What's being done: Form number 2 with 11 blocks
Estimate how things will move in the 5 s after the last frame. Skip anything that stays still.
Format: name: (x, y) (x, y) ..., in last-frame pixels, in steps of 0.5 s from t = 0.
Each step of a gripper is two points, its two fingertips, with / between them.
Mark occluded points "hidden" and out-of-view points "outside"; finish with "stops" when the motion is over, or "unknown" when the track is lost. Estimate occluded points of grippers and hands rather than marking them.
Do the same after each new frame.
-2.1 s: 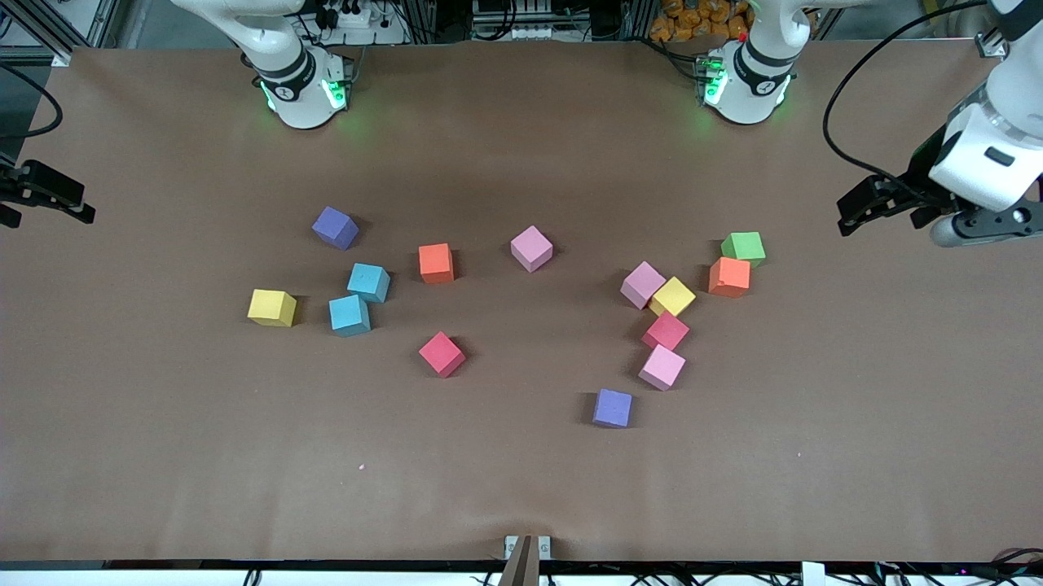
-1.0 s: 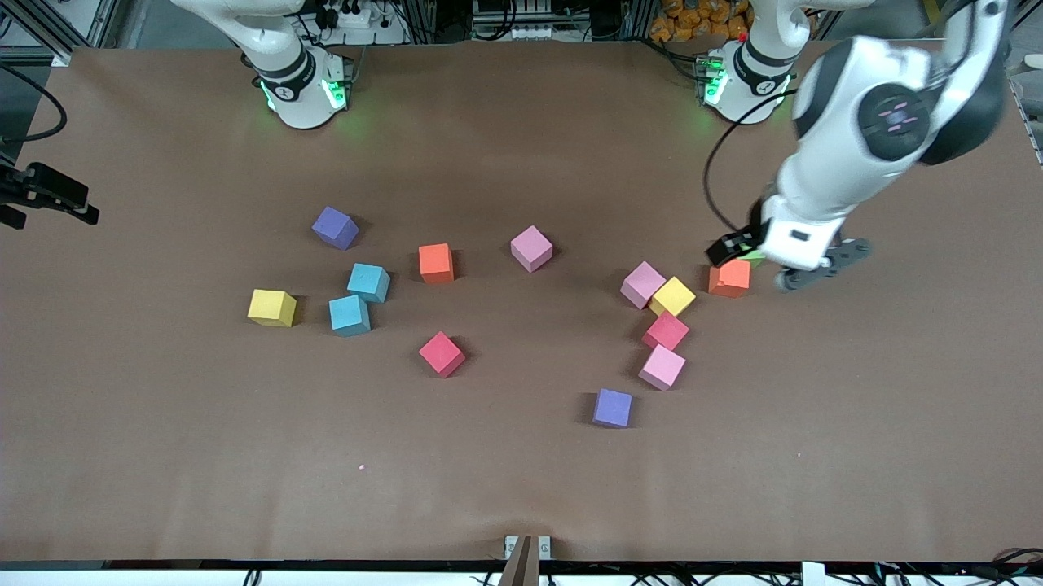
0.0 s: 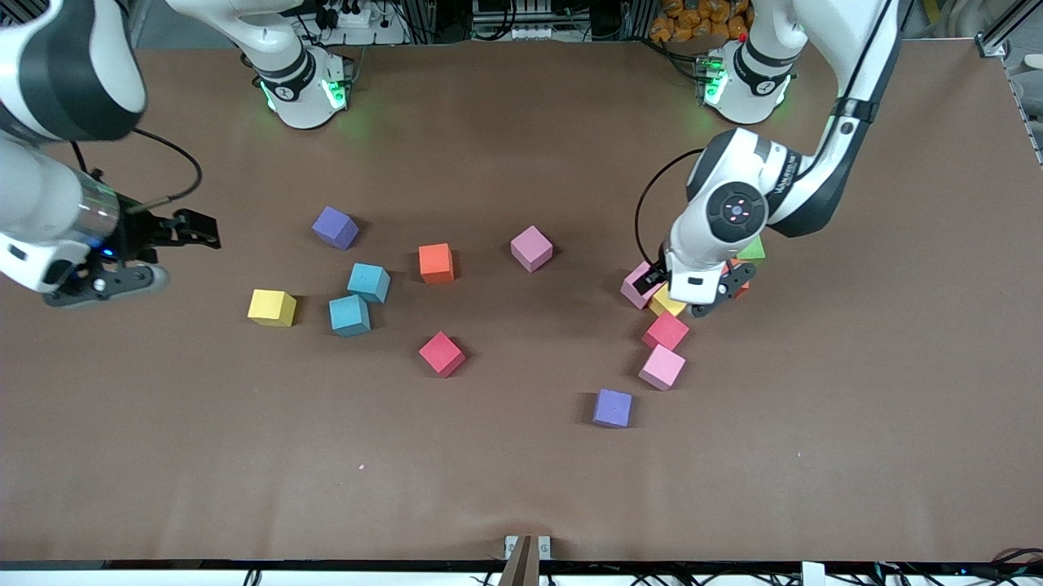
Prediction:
pink block 1: (644, 285) (644, 285) (644, 285) (645, 286) (648, 288) hidden hidden hidden hidden hidden (530, 183)
orange block: (435, 262) (435, 262) (435, 262) (435, 262) (435, 262) (435, 262) (434, 262) (424, 267) (397, 275) (387, 278) (380, 280)
robot's left gripper: (646, 285)/(681, 256) (638, 288)/(671, 260) (632, 291)/(664, 264) (628, 295)/(659, 268) (634, 293)/(655, 278) (647, 273)/(671, 261) (595, 213)/(621, 207) (544, 172)/(570, 173) (520, 150)/(543, 154) (513, 162)/(537, 163) (517, 182)/(540, 183)
robot's right gripper: (159, 257)/(217, 243) (206, 282)/(257, 268) (265, 293)/(312, 277) (322, 290)/(367, 277) (405, 264)/(447, 260) (410, 265)/(451, 260) (409, 264)/(447, 260) (413, 264)/(437, 262) (382, 271)/(406, 268) (363, 279)/(387, 273) (363, 278)/(387, 273)

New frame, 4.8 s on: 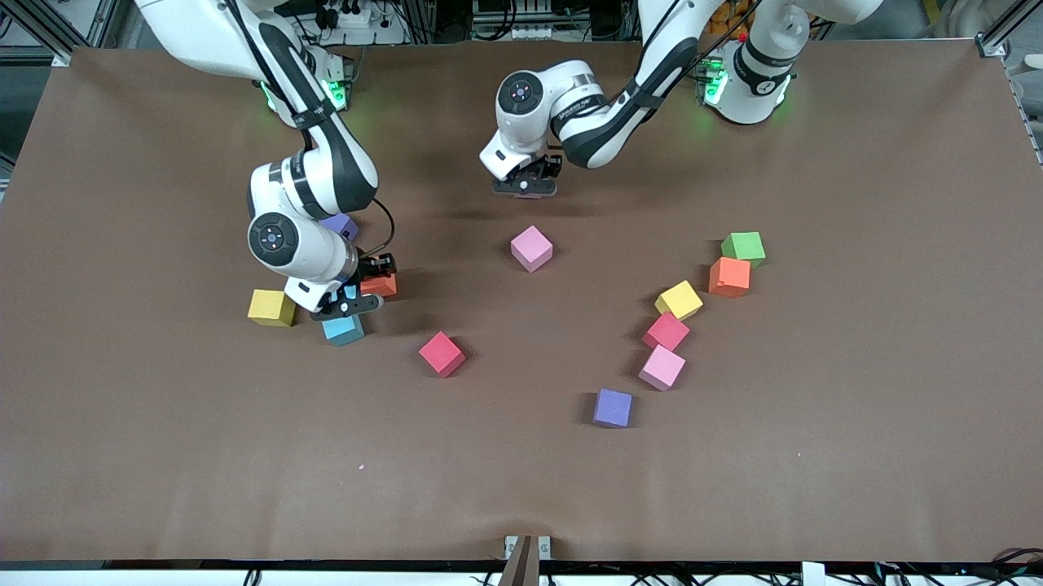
orange block: (380, 280) (380, 280) (381, 279) (404, 267) (435, 246) (458, 227) (477, 210) (489, 200) (496, 197) (501, 194) (504, 192)
robot's left gripper: (516, 177)/(539, 177) (514, 188)/(538, 189) (510, 191)/(543, 192) (523, 215)/(564, 212) (541, 268)/(581, 252) (580, 304)/(615, 279) (602, 317)/(634, 288) (600, 319)/(630, 289) (618, 336)/(647, 302) (642, 356)/(671, 322) (649, 369)/(684, 341)
robot's right gripper: (363, 278)/(387, 273) (363, 278)/(387, 273) (364, 278)/(388, 272) (379, 272)/(403, 265) (438, 238)/(458, 224) (460, 214)/(473, 194) (471, 218)/(477, 196) (484, 210)/(487, 188) (491, 207)/(493, 187) (497, 203)/(500, 183) (500, 203)/(504, 183)

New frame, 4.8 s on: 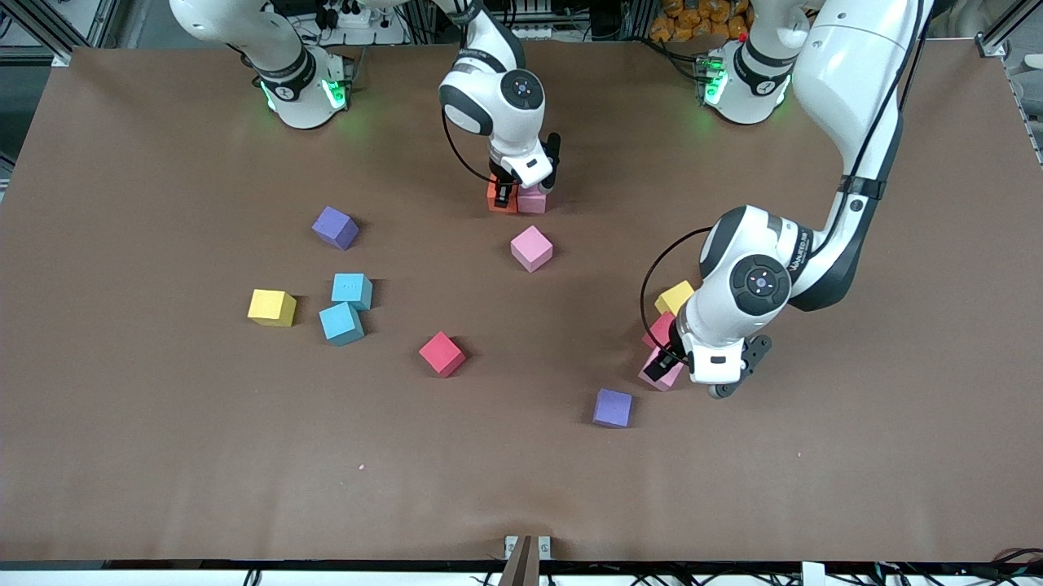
pink block 2: (662, 368) (662, 368) hidden hidden hidden hidden hidden hidden (662, 250) (642, 231) (618, 214)
pink block 3: (531, 247) (531, 247) (531, 247) (531, 247) (531, 247) (531, 247) (531, 247) (531, 247) (531, 247) hidden (461, 290)
robot's left gripper: (653, 370)/(684, 337) (639, 356)/(685, 351) (646, 359)/(686, 382) (645, 363)/(683, 388) (653, 370)/(677, 388) (665, 361)/(690, 377) (650, 290)/(674, 308) (662, 266)/(685, 284) (650, 243)/(671, 262) (638, 225)/(656, 244) (596, 197)/(609, 218)
robot's right gripper: (500, 204)/(503, 184) (500, 206)/(506, 174) (501, 201)/(508, 166) (464, 240)/(482, 203) (434, 299)/(460, 262) (455, 305)/(485, 273) (515, 258)/(546, 230) (515, 262)/(545, 235) (522, 256)/(542, 240) (484, 276)/(506, 263) (444, 306)/(469, 295)

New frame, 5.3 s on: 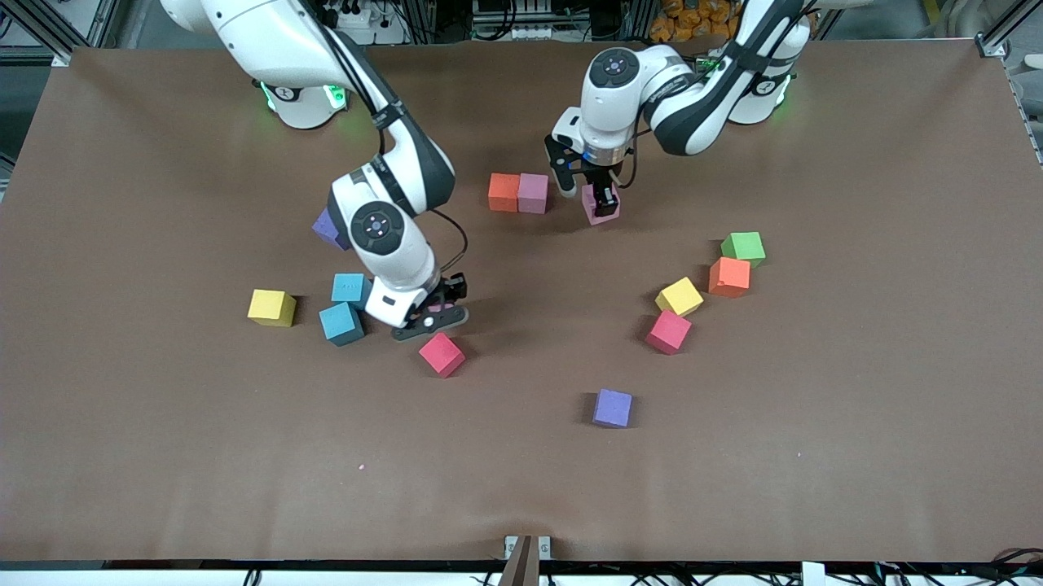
pink block 2: (601, 203) (588, 198) (577, 197) (571, 201) (565, 199) stops
pink block 3: (440, 303) (434, 308) (428, 311) (429, 312) (433, 311) (435, 311) (435, 311) (435, 311) (455, 302) (478, 287) (527, 248)
robot's left gripper: (591, 194)/(599, 215) (580, 189)/(583, 209) (571, 186)/(572, 206) (567, 192)/(566, 212) (560, 188)/(559, 209) (558, 188)/(556, 208) (557, 190)/(555, 211) (556, 185)/(554, 220) (557, 174)/(559, 210) (588, 180)/(607, 217) (683, 235)/(727, 267)
robot's right gripper: (425, 313)/(450, 305) (419, 309)/(445, 306) (416, 307)/(442, 306) (416, 305)/(442, 306) (422, 305)/(448, 306) (422, 305)/(449, 306) (423, 305)/(449, 306) (424, 305)/(450, 305) (444, 294)/(469, 295) (466, 279)/(492, 280) (517, 248)/(542, 249)

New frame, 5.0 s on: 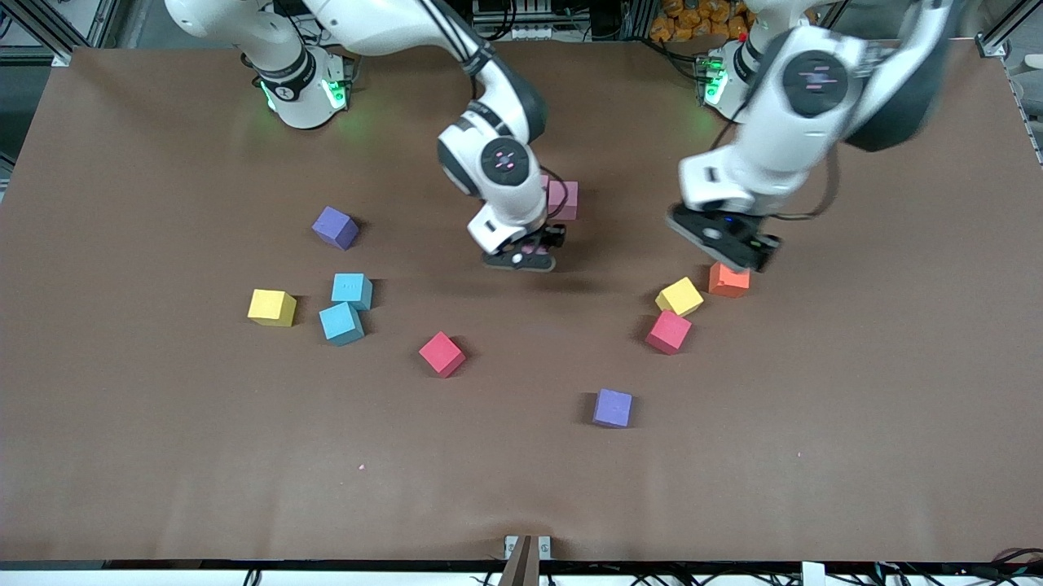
pink block 3: (530, 246) (554, 227) (560, 221) stops
robot's left gripper: (688, 238)/(734, 269) (748, 285)/(803, 314) (742, 294)/(798, 316) (736, 295)/(793, 314) (721, 297)/(777, 315) (685, 295)/(740, 314) (670, 306)/(721, 322) (642, 320)/(689, 334) stops
robot's right gripper: (520, 246)/(545, 248) (546, 232)/(570, 233) (549, 225)/(573, 225) (550, 223)/(574, 222) (541, 221)/(581, 221) (528, 239)/(571, 241) (473, 297)/(518, 294) (422, 343)/(466, 327) (420, 350)/(459, 328) (423, 358)/(460, 333) (426, 367)/(463, 341)

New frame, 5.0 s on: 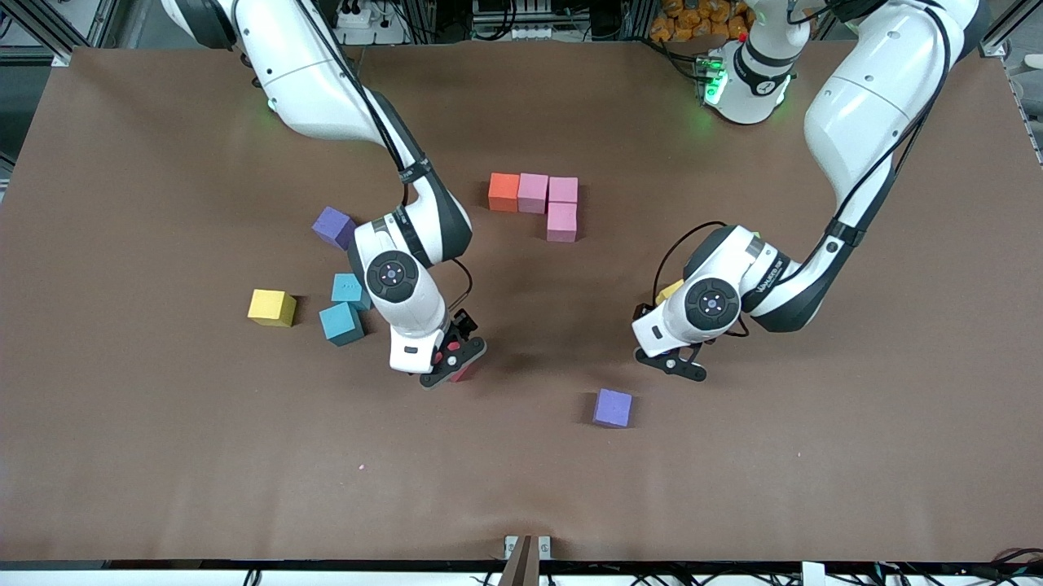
red block 1: hidden hidden hidden (610, 301) (586, 280) (575, 268) (568, 258) (564, 253) stops
red block 2: (451, 356) (451, 355) (452, 354) (454, 352) (456, 350) (452, 344) (446, 336) (436, 319) (427, 301) (429, 294) (433, 290)
robot's left gripper: (648, 321)/(690, 335) (647, 323)/(682, 334) (634, 325)/(662, 328) (594, 304)/(621, 300) (560, 282)/(587, 278) (549, 269)/(575, 268) (546, 259)/(571, 257) (545, 252)/(571, 251) (546, 250)/(571, 250) (545, 250)/(584, 250) (533, 252)/(576, 248)
robot's right gripper: (427, 367)/(464, 341) (433, 370)/(468, 341) (432, 373)/(464, 341) (435, 372)/(466, 341) (443, 370)/(466, 347) (441, 372)/(461, 352) (432, 362)/(448, 338) (419, 343)/(432, 317) (412, 328)/(423, 302) (414, 323)/(424, 297) (418, 319)/(427, 293)

